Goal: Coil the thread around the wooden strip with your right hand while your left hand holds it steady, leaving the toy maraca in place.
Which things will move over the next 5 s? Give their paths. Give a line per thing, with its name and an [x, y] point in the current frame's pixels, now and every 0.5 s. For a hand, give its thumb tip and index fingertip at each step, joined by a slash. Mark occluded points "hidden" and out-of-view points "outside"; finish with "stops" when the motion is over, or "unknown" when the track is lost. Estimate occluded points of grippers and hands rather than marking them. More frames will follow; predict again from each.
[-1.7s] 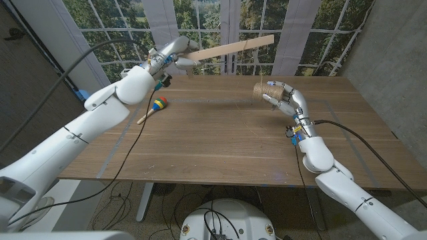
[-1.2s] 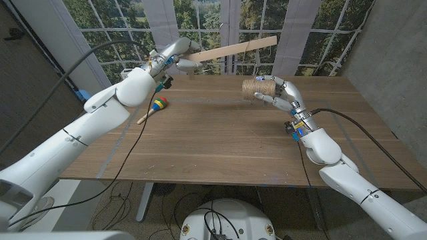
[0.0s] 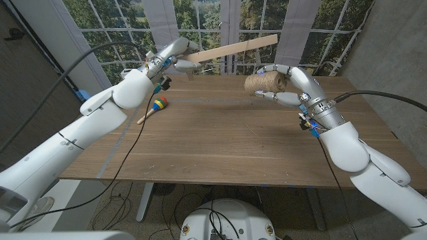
wooden strip hanger with metal clips: [230, 51] [230, 51] [230, 51] [231, 51] [231, 52] [232, 54] [233, 59] [235, 61] [235, 58] [234, 53] [234, 47]
spool of brown twine: [266, 83] [261, 77] [256, 66] [261, 45] [261, 25] [253, 17] [248, 15] [259, 18] [276, 26] [287, 40] [284, 61]
left robot hand: [202, 65]/[201, 50] [202, 66]/[201, 50] [202, 66]/[202, 51] [203, 67]/[202, 51] [204, 67]/[203, 52] [205, 69]/[205, 53] [206, 71]/[208, 56] [207, 73]/[208, 58] [205, 73]/[206, 57] [204, 70]/[204, 54] [205, 65]/[204, 50]
right robot hand: [256, 93]/[257, 71] [250, 87]/[250, 65] [246, 77]/[243, 53] [256, 63]/[247, 32] [258, 51]/[249, 12] [254, 41]/[239, 3] [247, 35]/[234, 4] [252, 33]/[248, 7] [269, 36]/[273, 12] [280, 46]/[286, 26] [278, 65]/[280, 52]

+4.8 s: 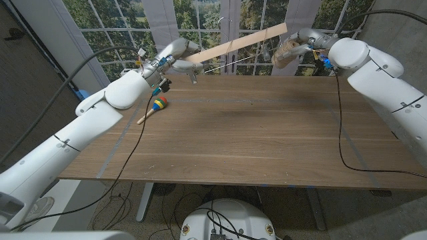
wooden strip hanger with metal clips: [233, 47] [236, 45] [237, 49] [236, 51] [238, 52] [239, 53] [240, 54] [241, 56] [242, 58] [242, 60] [243, 62]
spool of brown twine: [286, 53] [282, 72] [279, 87] [280, 94] [280, 93] [281, 91] [281, 88] [277, 76] [273, 64] [271, 51] [270, 38]
left robot hand: [204, 66]/[202, 51] [206, 63]/[206, 49] [208, 64]/[208, 49] [210, 64]/[208, 49] [211, 65]/[209, 50] [213, 65]/[211, 51] [214, 66]/[212, 51] [215, 67]/[214, 53] [215, 69]/[215, 55] stops
right robot hand: [279, 57]/[284, 42] [276, 77]/[275, 66] [273, 90]/[278, 77] [275, 99]/[275, 87] [276, 98]/[275, 85] [278, 97]/[275, 83] [278, 95]/[274, 79] [274, 82]/[269, 66] [270, 69]/[265, 53] [268, 54]/[264, 39] [267, 40]/[266, 25]

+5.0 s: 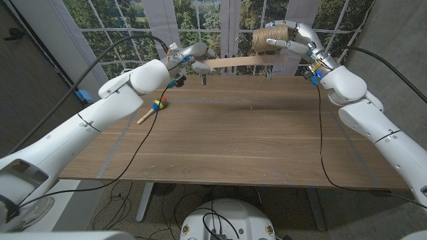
wooden strip hanger with metal clips: [243, 62] [243, 66] [241, 67] [238, 69] [233, 78] [227, 86] [223, 95] [222, 102] [219, 106] [217, 109] [215, 112]
spool of brown twine: [270, 38] [270, 31] [267, 31] [266, 36] [264, 47] [262, 60] [258, 72] [256, 84] [255, 94] [257, 101] [258, 104]
left robot hand: [216, 72]/[216, 57] [214, 74]/[216, 60] [213, 76]/[214, 61] [211, 78]/[212, 63] [212, 84]/[211, 69] [210, 91]/[209, 77] [209, 100]/[209, 87] [208, 108]/[207, 95] [203, 113]/[204, 100] [200, 115]/[203, 101] [201, 112]/[204, 97]
right robot hand: [267, 41]/[266, 25] [266, 33]/[267, 18] [262, 32]/[265, 17] [261, 38]/[263, 23] [259, 50]/[261, 36] [257, 64]/[258, 50] [254, 76]/[253, 63] [252, 88]/[250, 76] [252, 98]/[250, 87] [252, 104]/[251, 92] [252, 103]/[252, 91]

